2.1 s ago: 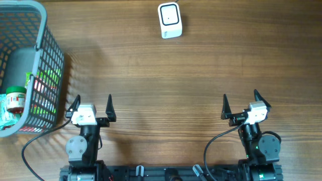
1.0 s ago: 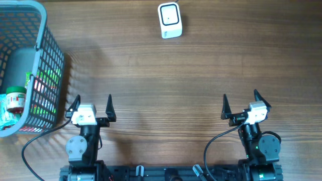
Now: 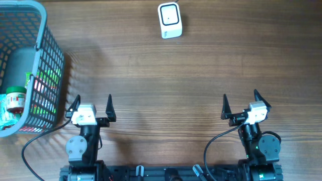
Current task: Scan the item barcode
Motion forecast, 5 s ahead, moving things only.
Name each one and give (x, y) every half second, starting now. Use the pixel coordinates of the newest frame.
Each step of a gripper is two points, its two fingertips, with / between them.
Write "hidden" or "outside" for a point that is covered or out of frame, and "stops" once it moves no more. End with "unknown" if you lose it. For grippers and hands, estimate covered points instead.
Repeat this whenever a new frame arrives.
green-lidded jar: (16, 100) (16, 100) (16, 100) (16, 100) (16, 100) (16, 101) (17, 101) (17, 100) (76, 98) (135, 97) (184, 106)
left gripper: (78, 95)/(110, 94) (79, 95)/(110, 94) (83, 96)/(113, 95) (104, 96)/(125, 98) (86, 94)/(103, 97) (47, 95)/(64, 96) (7, 96)/(25, 96) (8, 98)/(25, 98) (70, 94)/(81, 101) (131, 91)/(137, 105) (183, 99)/(185, 116)

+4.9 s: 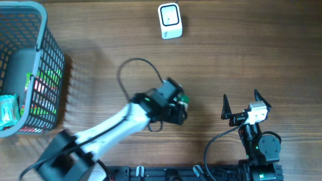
green-lidded jar: (181, 106) (194, 107) (199, 106) hidden hidden hidden hidden (191, 102) (192, 101) (189, 99) (182, 96)
left gripper: (180, 99)/(182, 116) (194, 100)/(196, 118) (199, 99)/(202, 117) (196, 98)/(201, 115) (193, 97)/(200, 113) (190, 97)/(198, 112) (188, 87)/(197, 99) (186, 87)/(196, 98) (186, 96)/(197, 107) (183, 95)/(196, 104) (155, 87)/(168, 98)

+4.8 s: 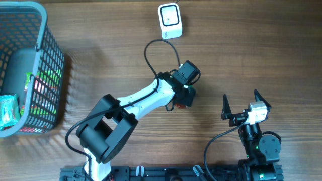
green-lidded jar: (185, 97) (179, 94) (174, 92) (169, 89) stops
green-edged candy bag: (40, 93) (40, 93) (40, 93) (40, 93) (40, 93) (40, 93) (39, 93) (39, 93) (11, 64) (81, 70) (106, 91)
left gripper: (177, 94)/(193, 101) (122, 78)/(132, 94) (67, 62)/(72, 86) (12, 46)/(11, 79) (20, 58)/(16, 87) (29, 68)/(24, 92) (31, 70)/(26, 90) (33, 72)/(28, 87) (4, 54)/(6, 63) (85, 68)/(88, 76) (112, 85)/(111, 92)

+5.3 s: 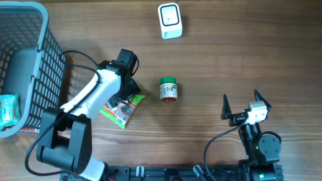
red snack stick: (27, 130) (27, 130) (27, 130) (27, 130) (27, 130) hidden hidden hidden hidden (32, 112) hidden
left gripper: (129, 96)/(126, 101) (134, 97)/(122, 102) (142, 92)/(123, 100) (85, 72)/(70, 87) (28, 52)/(18, 75) (27, 80)/(17, 98) (29, 86)/(17, 103) (26, 101)/(15, 113) (26, 103)/(15, 116) (28, 101)/(18, 114) (31, 100)/(21, 113)
right gripper: (225, 94)/(255, 89) (225, 94)/(255, 89) (225, 94)/(255, 89) (222, 96)/(252, 89) (219, 97)/(248, 88) stops

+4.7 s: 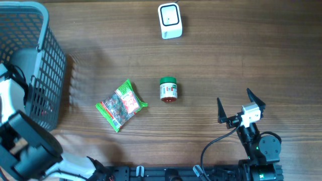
teal packet: hidden hidden hidden hidden hidden (21, 112) (20, 103) (22, 99) hidden hidden hidden
left gripper: (30, 101)/(20, 114) (31, 100)/(22, 113) (33, 98)/(23, 113) (32, 98)/(23, 112) (31, 97)/(21, 112) (29, 97)/(19, 112) (29, 102)/(20, 115) (32, 102)/(23, 114) (32, 95)/(25, 109) (33, 90)/(26, 105) (33, 86)/(27, 102)

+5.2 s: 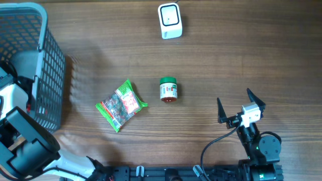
green-edged candy bag: (121, 106) (121, 106) (121, 106) (121, 106) (121, 106) (121, 106) (121, 106) (121, 106) (121, 106) (126, 108) (131, 110)
teal packet: hidden (27, 89) (28, 87) (30, 92) (31, 97) (31, 100) (31, 100) (19, 80) (103, 99) (108, 103) (113, 107)
red snack stick: (29, 108) (28, 108) (28, 108) (27, 110) (26, 112) (26, 112) hidden (14, 101) (97, 98) (100, 105) (103, 113)
left gripper: (33, 84)/(27, 101) (27, 79)/(24, 96) (27, 80)/(24, 96) (30, 85)/(26, 100) (33, 87)/(27, 102) (33, 85)/(26, 102) (33, 93)/(28, 105) (18, 78)/(15, 89) (103, 90)/(101, 103) (113, 93)/(104, 105) (123, 95)/(108, 107)

